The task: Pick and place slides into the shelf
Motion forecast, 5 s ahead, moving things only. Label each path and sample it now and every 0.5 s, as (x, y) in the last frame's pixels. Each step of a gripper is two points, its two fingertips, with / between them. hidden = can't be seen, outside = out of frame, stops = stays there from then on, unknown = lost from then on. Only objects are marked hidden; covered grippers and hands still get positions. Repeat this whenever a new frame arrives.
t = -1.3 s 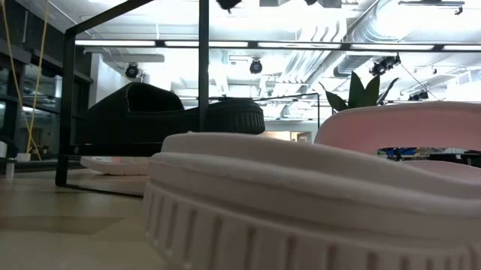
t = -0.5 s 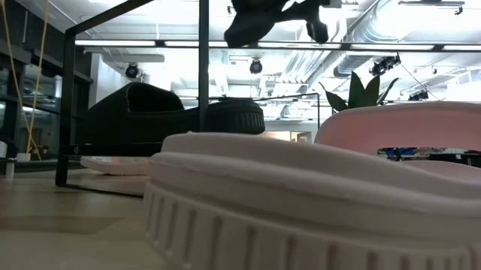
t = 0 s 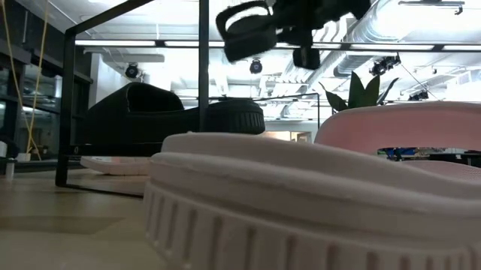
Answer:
black slide sandal: (248, 33) (245, 51) (243, 68) (240, 83) (241, 86) (245, 95) (252, 111) (254, 113) (253, 112) (245, 107) (235, 100)
robot's right gripper: (261, 31)/(262, 38) (249, 45)/(250, 53) (247, 60)/(248, 68) (253, 80)/(254, 88) (253, 85)/(255, 93) (256, 89)/(258, 98) (255, 90)/(259, 107) (250, 95)/(254, 110) (242, 102)/(247, 114) (239, 102)/(241, 109) (222, 91)/(226, 99)

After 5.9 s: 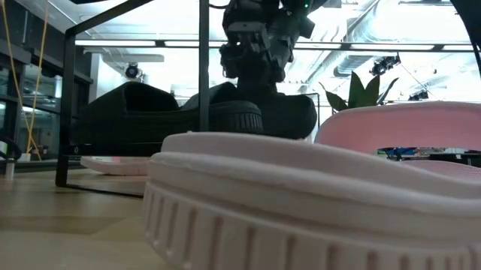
black slide sandal: (250, 113) (249, 114) (248, 122) (245, 132) stops
robot's right gripper: (236, 113)/(243, 124) (231, 116)/(238, 124) (240, 108)/(246, 115) (244, 109)/(250, 115) (236, 87)/(243, 94) (242, 16)/(250, 28) (255, 22)/(264, 37) (230, 84)/(241, 98) (222, 97)/(234, 110) (226, 102)/(238, 116) (226, 105)/(238, 118)

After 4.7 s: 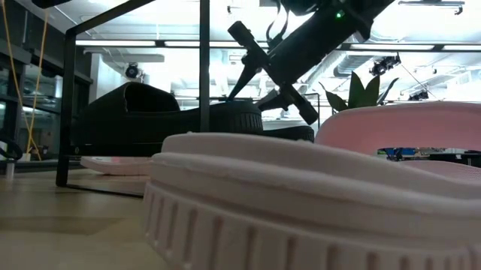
black slide sandal: (245, 132) (244, 131) (244, 131) (240, 124) (230, 114) (220, 117) (220, 118) (221, 119) (223, 119) (227, 118) (231, 117)
robot's right gripper: (227, 104)/(239, 117) (217, 109)/(228, 123) (218, 112)/(222, 118) (222, 101)/(222, 101) (208, 86)/(208, 86) (194, 91)/(194, 91) (201, 93)/(201, 93) (191, 100)/(191, 100) (188, 93)/(193, 104) (191, 95)/(199, 112) (200, 98)/(210, 114)

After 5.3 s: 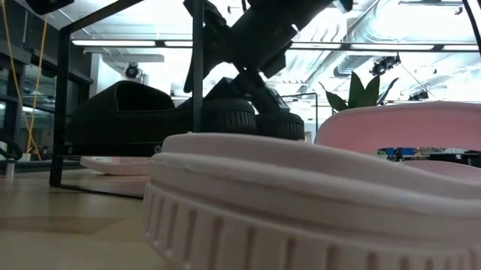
robot's right gripper: (188, 93)/(197, 110) (181, 91)/(191, 108) (179, 93)/(190, 109) (183, 97)/(194, 113) (191, 102)/(201, 118) (188, 100)/(198, 116) (187, 101)/(197, 117) (190, 97)/(203, 111) (216, 67)/(234, 77) outside (345, 43)/(365, 56)

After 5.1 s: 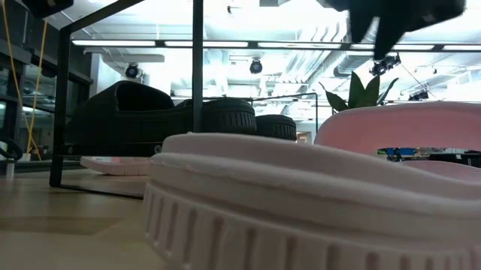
pink slide sandal: (338, 194) (338, 194) (338, 194) (338, 194) (327, 198) (337, 185) (363, 159) (375, 118) (331, 13) (299, 61) (278, 91)
robot's left gripper: outside outside outside outside outside outside outside outside (50, 1)/outside stops
robot's right gripper: (356, 46)/(376, 60) (399, 34)/(415, 62) (420, 79)/(433, 107) (412, 103)/(423, 130) (408, 124)/(417, 157) (401, 132)/(405, 146) (400, 112)/(400, 112) (417, 16)/(417, 16) outside (323, 29)/(323, 29) (289, 65)/(289, 65)

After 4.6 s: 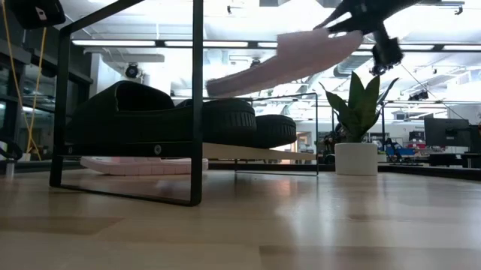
pink slide sandal: (289, 64) (275, 97) (265, 111) (260, 118) (260, 121) (262, 124) (265, 126) (265, 131) stops
robot's left gripper: (51, 2)/outside (51, 2)/outside (50, 1)/outside (50, 1)/outside (46, 0)/outside outside outside stops
robot's right gripper: (312, 33)/(312, 33) (287, 72)/(287, 72) (272, 95)/(272, 95) (263, 103)/(263, 103) (265, 107)/(265, 107) (267, 111)/(267, 111) (270, 116)/(270, 116) (270, 121)/(270, 121) (265, 114)/(270, 122) (264, 112)/(272, 123) (267, 114)/(274, 124)

